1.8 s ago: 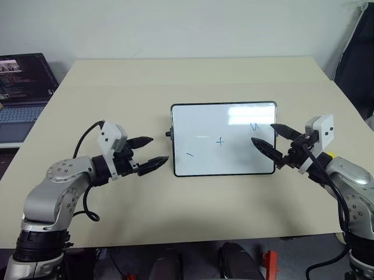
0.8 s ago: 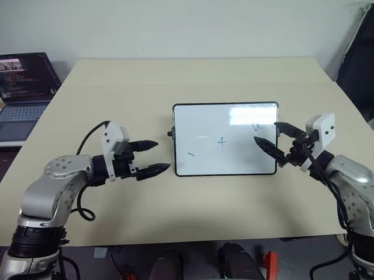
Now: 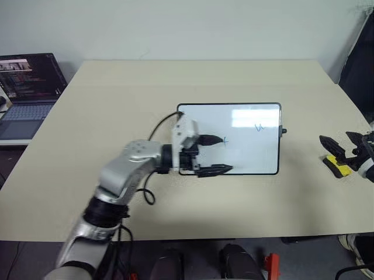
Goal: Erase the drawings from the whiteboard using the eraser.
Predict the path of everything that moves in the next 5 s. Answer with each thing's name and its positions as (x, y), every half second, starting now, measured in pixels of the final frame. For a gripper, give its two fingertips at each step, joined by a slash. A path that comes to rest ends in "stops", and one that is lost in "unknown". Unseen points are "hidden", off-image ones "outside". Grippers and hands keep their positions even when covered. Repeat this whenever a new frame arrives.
yellow and black eraser: (337, 166) (337, 166) (337, 165) (340, 164) (301, 146) (263, 127) (225, 121) (205, 140) (199, 145) (196, 144) (196, 141)
left gripper: (224, 141)/(233, 167) (237, 147)/(245, 174) (249, 153)/(257, 181) (259, 157)/(266, 187) (223, 152)/(232, 180) (187, 147)/(197, 172) (158, 145)/(171, 169) (160, 156)/(171, 180) (160, 159)/(172, 182) stops
right gripper: (345, 132)/(319, 136) (342, 143)/(321, 144) (340, 153)/(323, 152) (339, 161)/(326, 158) (301, 141)/(290, 143) (263, 121)/(253, 127) (224, 114)/(216, 125) (203, 133)/(197, 144) (196, 138)/(191, 148) (193, 138)/(189, 148) (193, 135)/(189, 145)

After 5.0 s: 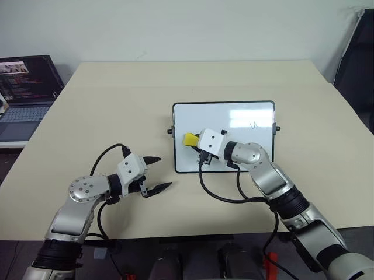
yellow and black eraser: (196, 141) (226, 132) (239, 124) (238, 123) (229, 134) (222, 143) (228, 136) (236, 134) (244, 131) (291, 99) (298, 93)
left gripper: (162, 159)/(173, 182) (173, 136)/(185, 163) (180, 133)/(190, 161) (180, 139)/(190, 167) (179, 140)/(189, 168) (180, 139)/(189, 167) (180, 139)/(189, 166) (181, 137)/(190, 164) (182, 135)/(191, 163) (183, 130)/(192, 158) (183, 130)/(192, 157)
right gripper: (193, 135)/(189, 145) (223, 125)/(217, 137) (236, 117)/(229, 130) (237, 116)/(229, 127) (228, 127)/(221, 138) (221, 137)/(215, 147) (227, 129)/(221, 138) (235, 127)/(227, 137) (244, 125)/(234, 135) (295, 92)/(281, 101) (304, 87)/(288, 95)

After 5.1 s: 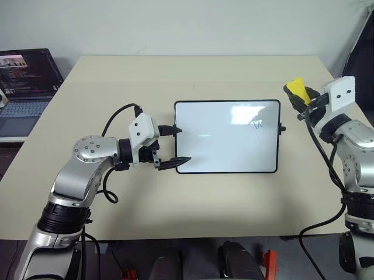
yellow and black eraser: (297, 93) (292, 126) (294, 128) (286, 138) (282, 139) (296, 109) (271, 116) (245, 138) (250, 132) (266, 127) (266, 127)
left gripper: (182, 131)/(192, 157) (177, 128)/(186, 156) (176, 128)/(184, 155) (176, 129)/(184, 156) (176, 129)/(185, 156) (179, 129)/(187, 157) (182, 132)/(191, 160) stops
right gripper: (303, 86)/(288, 94) (293, 119)/(282, 132) (295, 121)/(284, 134) (286, 130)/(276, 143) (282, 131)/(271, 144) (299, 103)/(286, 112) (274, 111)/(263, 120) (245, 132)/(236, 141) (252, 126)/(242, 134) (269, 122)/(259, 129) (270, 122)/(259, 130)

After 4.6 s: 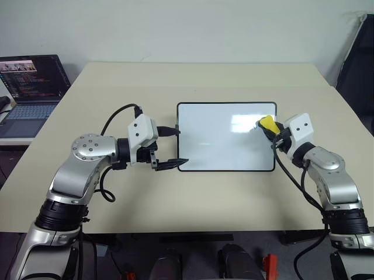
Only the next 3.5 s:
yellow and black eraser: (269, 126) (265, 127) (261, 128) (289, 132) (340, 150) (335, 162) hidden (335, 162)
left gripper: (181, 132)/(189, 160) (181, 132)/(189, 160) (182, 132)/(190, 159) (186, 133)/(194, 161) (198, 135)/(205, 164) (200, 137)/(206, 166) (152, 90)/(174, 110) (133, 130)/(157, 134)
right gripper: (273, 121)/(262, 129) (269, 122)/(259, 130) (264, 123)/(255, 131) (292, 128)/(280, 133) (341, 147)/(327, 144) (342, 150)/(323, 151) (324, 131)/(300, 132) (308, 140)/(286, 139)

